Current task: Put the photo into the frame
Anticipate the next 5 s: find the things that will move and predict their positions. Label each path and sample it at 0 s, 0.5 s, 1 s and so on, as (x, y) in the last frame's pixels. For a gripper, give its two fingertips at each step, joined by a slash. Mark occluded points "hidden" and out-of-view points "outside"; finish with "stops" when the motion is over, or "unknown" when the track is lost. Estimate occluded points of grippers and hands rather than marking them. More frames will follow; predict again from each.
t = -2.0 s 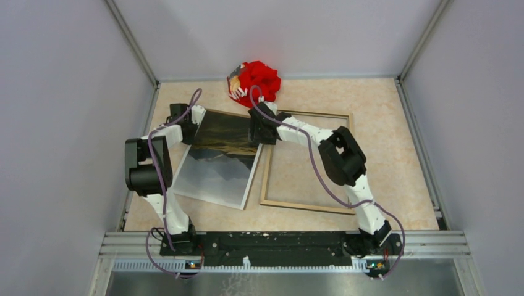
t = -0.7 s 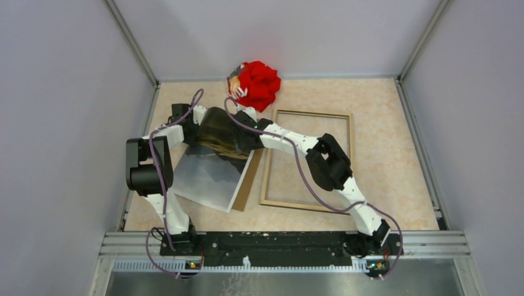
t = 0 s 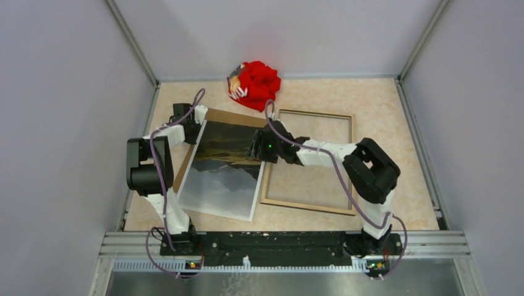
landscape photo: (226, 169) (227, 170) (227, 170) (226, 170) (224, 169) (222, 166) (229, 155) (277, 136) (304, 149) (303, 161) (306, 160)
robot's left gripper: (191, 139)/(193, 140) (185, 155)/(188, 157) (182, 166)/(186, 167) (181, 169)/(184, 171) (181, 167)/(184, 169) (182, 167)/(185, 169) (181, 165)/(190, 171) (175, 149)/(188, 155) (177, 151)/(189, 156) (179, 156)/(191, 161) (180, 158)/(192, 163)
robot's right gripper: (247, 156)/(259, 158) (244, 200)/(256, 199) (255, 206)/(268, 206) (239, 213)/(251, 214) (238, 210)/(247, 215) (235, 207)/(240, 210) (230, 191)/(230, 191) (283, 152)/(283, 152) (282, 171)/(282, 170) (277, 187)/(277, 186) (275, 182)/(276, 182)

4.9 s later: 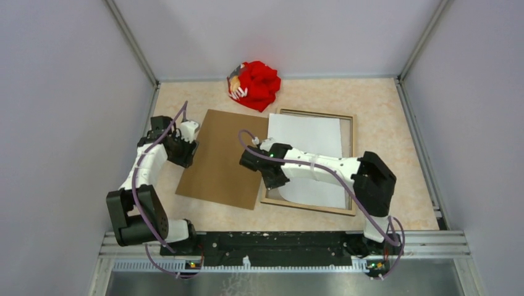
robot's left gripper: (180, 158)/(192, 163) (180, 158)/(191, 163) (180, 158)/(191, 164) (180, 159)/(190, 164) (180, 158)/(191, 164) (180, 158)/(191, 164) (174, 153)/(187, 159) (165, 149)/(178, 154) (169, 148)/(181, 152) (174, 146)/(186, 150) (179, 145)/(189, 148)
robot's right gripper: (277, 185)/(278, 185) (277, 177)/(277, 177) (284, 179)/(284, 179) (289, 178)/(290, 178) (280, 177)/(296, 178) (272, 179)/(296, 179) (254, 171)/(278, 171) (236, 169)/(258, 170) (241, 166)/(262, 170) (247, 165)/(269, 169) (244, 162)/(265, 167)

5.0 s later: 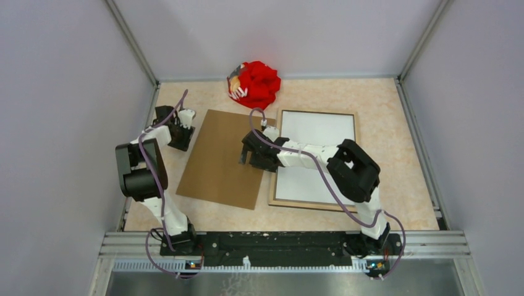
brown backing board: (225, 159) (222, 156) (221, 153) (216, 149) (211, 144) (213, 140) (221, 149) (248, 136) (268, 121) (265, 128) (257, 154)
robot's left gripper: (179, 145)/(189, 148) (181, 145)/(190, 148) (182, 143)/(191, 147) (187, 139)/(195, 144) (189, 136)/(197, 141) (199, 137)/(206, 142) (197, 138)/(212, 146) (198, 121)/(215, 130) (197, 103)/(212, 125) (206, 98)/(214, 129) (213, 110)/(212, 139)
robot's right gripper: (243, 162)/(264, 167) (240, 157)/(259, 166) (245, 151)/(259, 161) (233, 142)/(243, 151) (218, 140)/(225, 148) (214, 137)/(218, 141) (230, 149)/(233, 151) (251, 133)/(251, 133) (282, 110)/(282, 109) (267, 116)/(267, 116) (252, 141)/(253, 140)

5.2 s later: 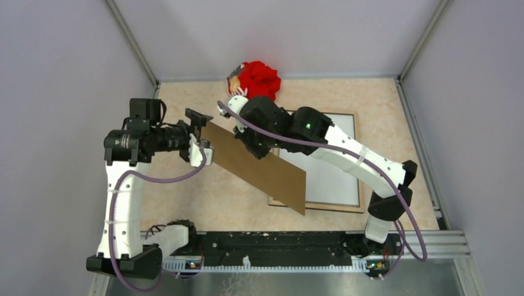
landscape photo: (318, 159) (318, 159) (320, 157) (332, 147) stops
brown backing board: (255, 165) (257, 173) (256, 177) (246, 163) (265, 146) (283, 142) (283, 151) (279, 152) (276, 154) (282, 157) (288, 157)
wooden picture frame: (318, 160) (318, 160) (320, 158) (331, 147) stops
robot's left gripper: (212, 119)/(210, 146) (211, 131)/(207, 152) (205, 142)/(205, 142) (193, 142)/(193, 142) (215, 134)/(215, 134) (220, 128)/(220, 128) (219, 130)/(219, 130) (218, 129)/(218, 129) (218, 127)/(218, 127) (218, 123)/(218, 123) (222, 115)/(219, 125)
robot's right gripper: (248, 148)/(248, 148) (248, 161)/(249, 161) (246, 167)/(248, 165) (223, 171)/(232, 158) (273, 122)/(291, 117) (325, 106)/(341, 108) (321, 112)/(321, 114) (330, 106)/(330, 117) (329, 118)/(325, 127) (316, 132)/(313, 135) (320, 142)/(320, 142)

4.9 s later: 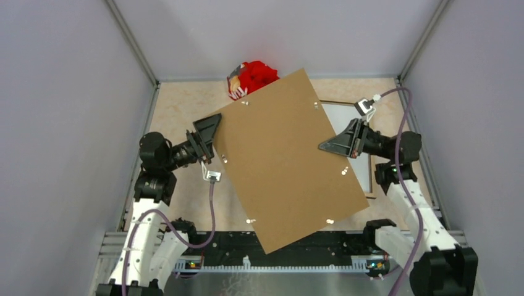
landscape photo: (332, 147) (332, 147) (332, 147) (332, 147) (332, 147) (331, 147) (330, 147) (307, 155) (287, 164) (283, 166) (283, 166)
brown backing board: (287, 159) (305, 144) (325, 130) (329, 129) (329, 130) (329, 132) (327, 133) (305, 147) (284, 154) (285, 149) (282, 143)
wooden picture frame: (331, 147) (331, 147) (331, 147) (331, 147) (331, 147) (331, 147) (329, 147) (306, 156) (287, 165) (282, 167) (282, 167)
robot's left gripper: (221, 115)/(219, 124) (217, 111)/(218, 131) (216, 124)/(222, 147) (216, 126)/(222, 150) (216, 126)/(222, 150) (216, 126)/(221, 150) (215, 127)/(221, 150) (216, 128)/(221, 151) (215, 131)/(221, 153) stops
robot's right gripper: (319, 144)/(319, 144) (333, 107)/(334, 107) (351, 108)/(351, 109) (355, 116)/(355, 116) (353, 118)/(353, 119) (352, 117)/(353, 117) (351, 120)/(351, 120) (328, 133)/(328, 133) (299, 143)/(299, 143) (306, 133)/(306, 133) (305, 127)/(306, 127)

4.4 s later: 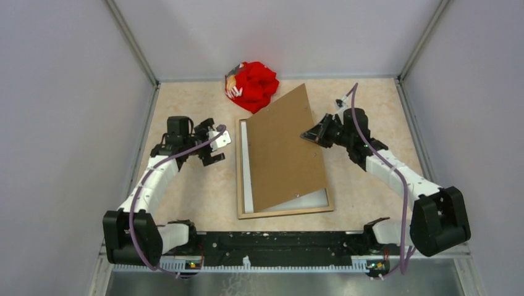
brown backing board: (286, 150) (283, 145) (280, 139) (287, 144) (287, 155) (288, 159) (288, 162) (287, 162) (284, 161) stops
robot's left gripper: (215, 132)/(222, 154) (216, 132)/(225, 153) (223, 139)/(231, 160) (222, 145)/(230, 165) (222, 145)/(231, 163) (223, 145)/(232, 162) (226, 148)/(234, 165) (227, 149)/(236, 166) (228, 150)/(236, 167) stops
robot's right gripper: (302, 134)/(303, 135) (307, 125)/(307, 126) (305, 127)/(305, 128) (315, 135)/(315, 136) (311, 143)/(311, 143) (312, 144)/(312, 144) (311, 150)/(311, 151) (310, 149)/(310, 149) (306, 150)/(306, 150) stops

